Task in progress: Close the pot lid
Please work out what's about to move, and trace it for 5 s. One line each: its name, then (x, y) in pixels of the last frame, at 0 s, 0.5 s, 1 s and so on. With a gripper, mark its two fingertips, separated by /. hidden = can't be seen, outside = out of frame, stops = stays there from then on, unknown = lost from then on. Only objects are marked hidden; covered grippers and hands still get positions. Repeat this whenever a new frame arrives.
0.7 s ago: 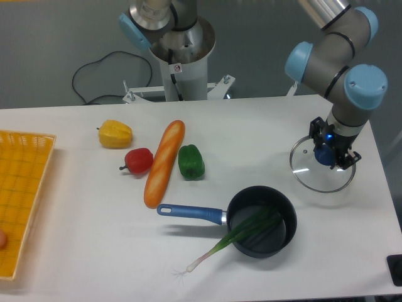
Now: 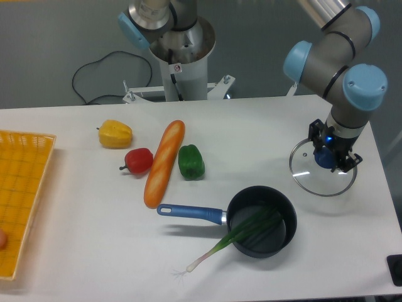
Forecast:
glass lid with blue knob: (323, 167) (315, 172) (308, 176) (296, 183) (279, 192) (266, 200) (263, 208) (263, 214) (262, 217) (261, 219) (260, 220)
gripper: (333, 169)/(318, 154) (328, 174)/(312, 159) (324, 174)/(307, 159) (307, 183)/(290, 168) (289, 191)/(271, 177) (276, 197)/(258, 184) (273, 207)/(255, 193) (274, 213)/(255, 199) (273, 215)/(255, 201) (270, 217)/(252, 204) (270, 219)/(251, 205)

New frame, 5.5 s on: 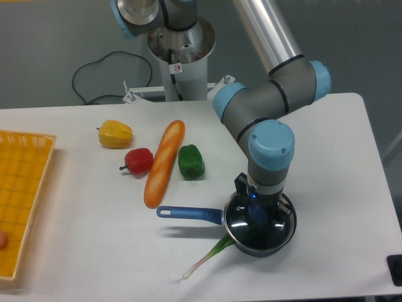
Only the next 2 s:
gripper: (270, 219)/(251, 205) (273, 221)/(250, 204) (279, 219)/(249, 196) (295, 199)/(263, 179) (323, 181)/(292, 161)

